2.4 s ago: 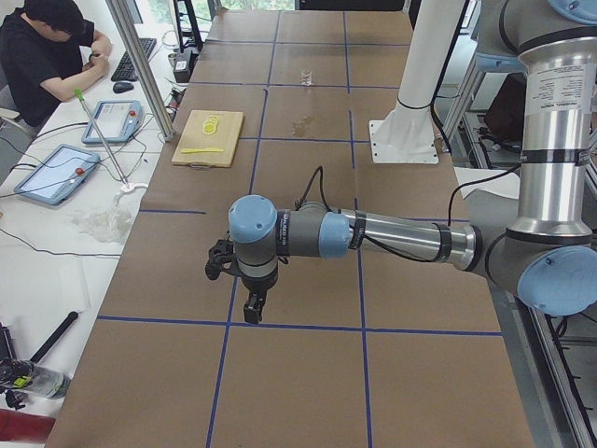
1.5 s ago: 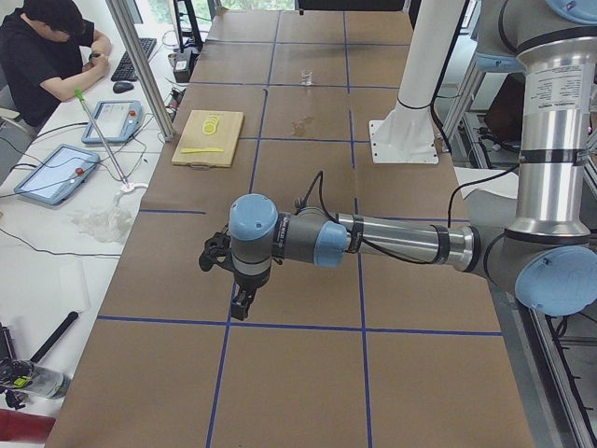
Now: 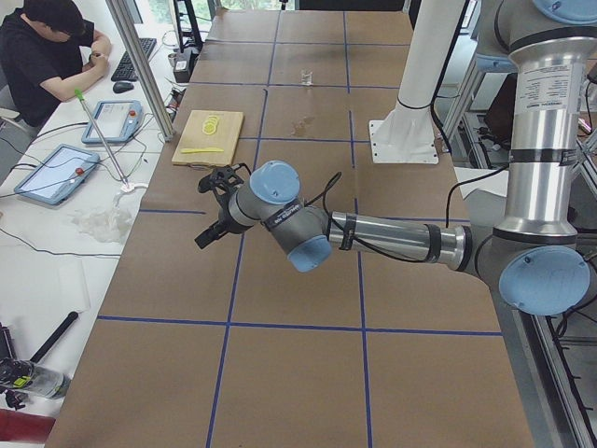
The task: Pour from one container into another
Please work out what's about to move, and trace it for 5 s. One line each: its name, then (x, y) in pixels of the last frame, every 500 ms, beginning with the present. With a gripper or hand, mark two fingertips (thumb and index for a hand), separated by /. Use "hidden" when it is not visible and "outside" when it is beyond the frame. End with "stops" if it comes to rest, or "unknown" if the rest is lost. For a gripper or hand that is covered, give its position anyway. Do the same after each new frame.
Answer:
human hand on the left: (96, 59)/(104, 58) (96, 59)/(104, 58) (96, 59)/(104, 58) (87, 58)/(95, 58) (70, 55)/(77, 59) (59, 69)/(65, 73) (50, 85)/(55, 90) (47, 91)/(52, 96) stops
human hand on the right: (85, 65)/(83, 71) (85, 65)/(83, 71) (85, 65)/(83, 71) (84, 68)/(84, 73) (82, 72)/(86, 79) (73, 73)/(78, 78) (63, 73)/(69, 76) (61, 72)/(70, 73) (66, 69)/(78, 68) (68, 68)/(82, 65) (68, 68)/(82, 65)
robot's left gripper: (202, 243)/(230, 225) (218, 211)/(238, 191) (241, 190)/(255, 168) (250, 185)/(259, 163) (267, 182)/(273, 161) (282, 199)/(286, 177) (290, 202)/(294, 181) (294, 209)/(298, 188) (295, 212)/(299, 192) (295, 216)/(299, 196) (296, 219)/(300, 199)

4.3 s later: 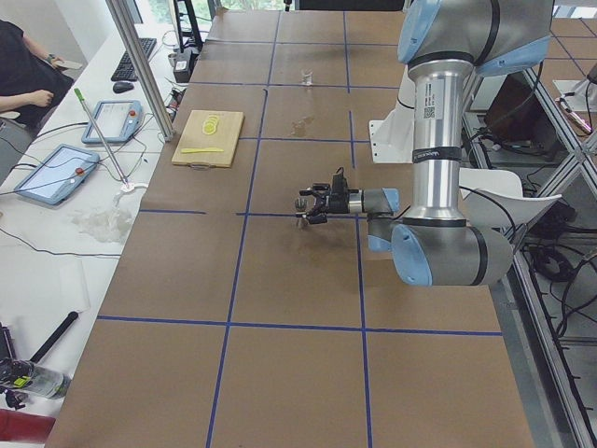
metal jigger: (300, 213) (300, 213) (300, 213) (300, 213) (300, 213) (300, 213) (300, 213) (300, 213) (299, 208) (304, 191) (309, 172)
robot's left gripper: (295, 214)/(299, 194) (296, 218)/(300, 198) (296, 220)/(300, 201) (297, 223)/(300, 203) (296, 224)/(300, 205) (294, 221)/(297, 208) (294, 221)/(297, 208) (295, 217)/(296, 211) (295, 213)/(296, 209) (297, 195)/(298, 191) (306, 170)/(310, 167)

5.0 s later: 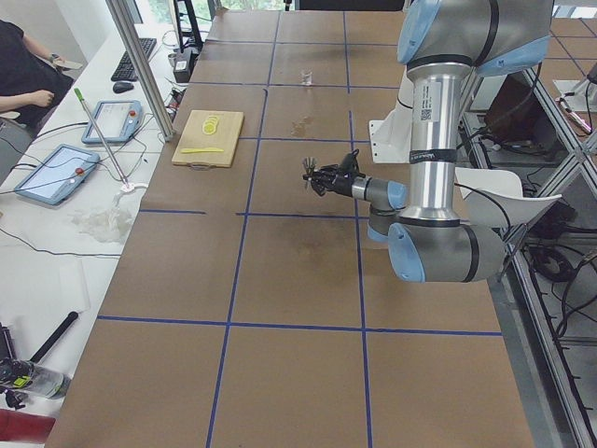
metal jigger: (309, 173) (298, 150) (287, 127) (277, 104) (277, 99) (277, 96) (278, 94) (276, 95) stops
robot's left gripper: (306, 170)/(309, 167) (307, 152)/(311, 150) (285, 122)/(290, 120) (272, 109)/(277, 108) (274, 100)/(279, 100) (275, 96)/(280, 96) (273, 98)/(278, 98) (270, 101)/(275, 101) stops
robot's right gripper: (285, 13)/(284, 6) (285, 13)/(284, 6) (285, 13)/(284, 6) (285, 13)/(283, 6) (284, 13)/(283, 6) (282, 11)/(282, 4) (283, 17)/(286, 13) (285, 42)/(290, 35) (292, 55)/(297, 47) (296, 63)/(300, 54) (297, 70)/(301, 60)

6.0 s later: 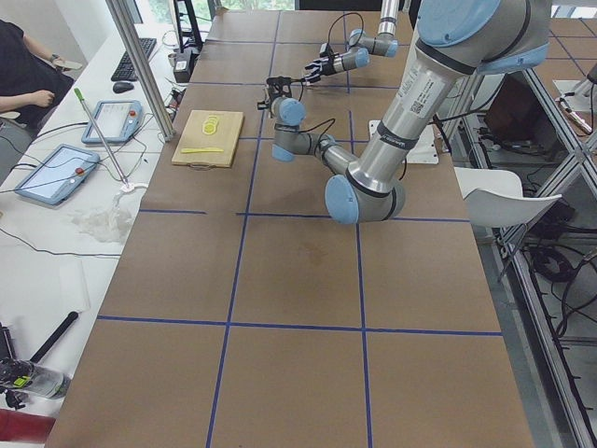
metal jigger: (273, 98) (273, 99) (273, 99) (273, 99) (273, 99) (273, 99) (273, 99) (275, 98) (279, 98) (284, 99) (286, 100)
small clear glass cup: (306, 77) (306, 77) (306, 77) (306, 77) (305, 76) (304, 74) (302, 71) (299, 69) (293, 69) (286, 69) (284, 70)
robot's left gripper: (268, 104)/(272, 104) (268, 105)/(273, 105) (268, 106)/(273, 106) (268, 106)/(273, 106) (268, 106)/(273, 106) (268, 105)/(273, 105) (267, 105)/(272, 105) (268, 104)/(273, 104) (272, 103)/(277, 103) (278, 105)/(283, 105) (281, 107)/(286, 107)
robot's right gripper: (299, 81)/(303, 71) (299, 82)/(303, 71) (299, 82)/(303, 72) (299, 83)/(302, 74) (298, 82)/(300, 76) (298, 81)/(300, 75) (295, 76)/(296, 69) (291, 73)/(292, 66) (282, 76)/(282, 68) (277, 74)/(277, 66) (277, 74)/(277, 66)

